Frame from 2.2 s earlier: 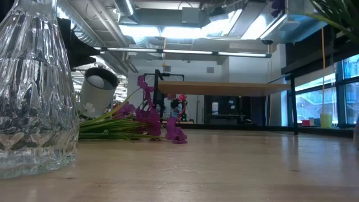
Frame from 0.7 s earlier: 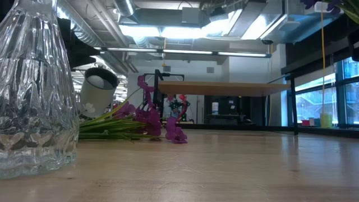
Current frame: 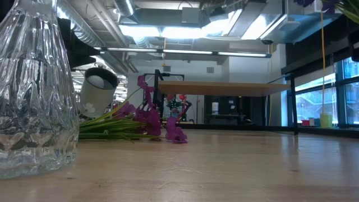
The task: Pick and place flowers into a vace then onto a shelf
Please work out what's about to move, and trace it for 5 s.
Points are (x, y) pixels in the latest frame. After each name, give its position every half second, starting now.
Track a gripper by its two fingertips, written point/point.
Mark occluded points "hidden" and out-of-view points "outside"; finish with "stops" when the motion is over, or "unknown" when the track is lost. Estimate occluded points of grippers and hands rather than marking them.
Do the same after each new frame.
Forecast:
dark purple flower bunch: (347, 3) (348, 2) (349, 1) (351, 1) (337, 10) (320, 21) (345, 10) (352, 7) (353, 8) (352, 11) (352, 11)

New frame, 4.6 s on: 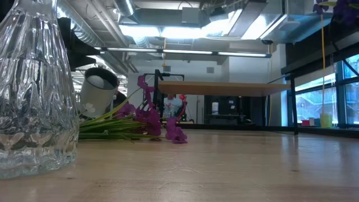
robot's left gripper: (97, 60)/(100, 53) (97, 60)/(100, 53) (97, 60)/(100, 53) (97, 60)/(100, 53) (97, 58)/(100, 49) (97, 59)/(100, 49) (93, 61)/(98, 53) (100, 32)/(100, 19) outside outside outside

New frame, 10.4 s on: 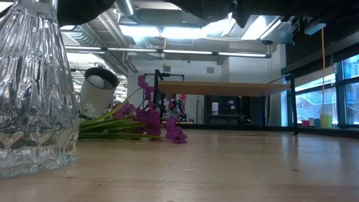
robot's left gripper: outside outside outside outside outside (259, 48)/(268, 40) (232, 19)/(235, 9) (217, 23)/(220, 15) stops

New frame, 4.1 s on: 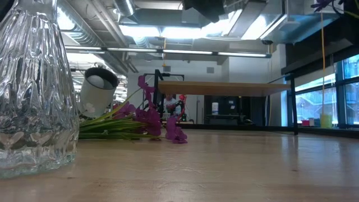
dark purple flower bunch: (351, 6) (351, 9) (352, 13) (352, 17) (352, 18) (353, 16) (353, 16) hidden hidden hidden hidden
robot's left gripper: (217, 23)/(220, 15) (217, 23)/(220, 15) (217, 23)/(220, 16) (215, 24)/(217, 17) (223, 24)/(226, 16) (325, 7)/outside outside outside outside outside outside

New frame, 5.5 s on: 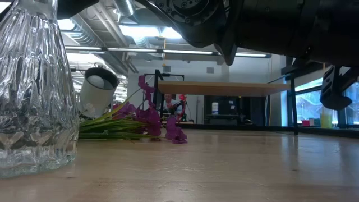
dark purple flower bunch: hidden hidden hidden hidden hidden (275, 7) (261, 19) (259, 22) (257, 26) (249, 29) (235, 32)
clear ribbed glass vase: hidden hidden hidden hidden (273, 25) (258, 44) (249, 61) (249, 65) (248, 69) (243, 70) (232, 70)
white flower bunch: hidden hidden hidden hidden hidden (255, 5) (241, 17) (239, 21) (238, 25) (234, 28) (226, 30)
robot's left gripper: outside outside outside (274, 20)/(276, 15) (202, 1)/outside (173, 16)/(173, 14) (166, 29)/(166, 26) stops
robot's right gripper: outside outside outside outside (273, 5)/(276, 9) (255, 32)/(259, 34) (245, 54)/(250, 55) (243, 62)/(247, 64) (244, 63)/(248, 65) (244, 64)/(250, 66) (244, 66)/(254, 69)

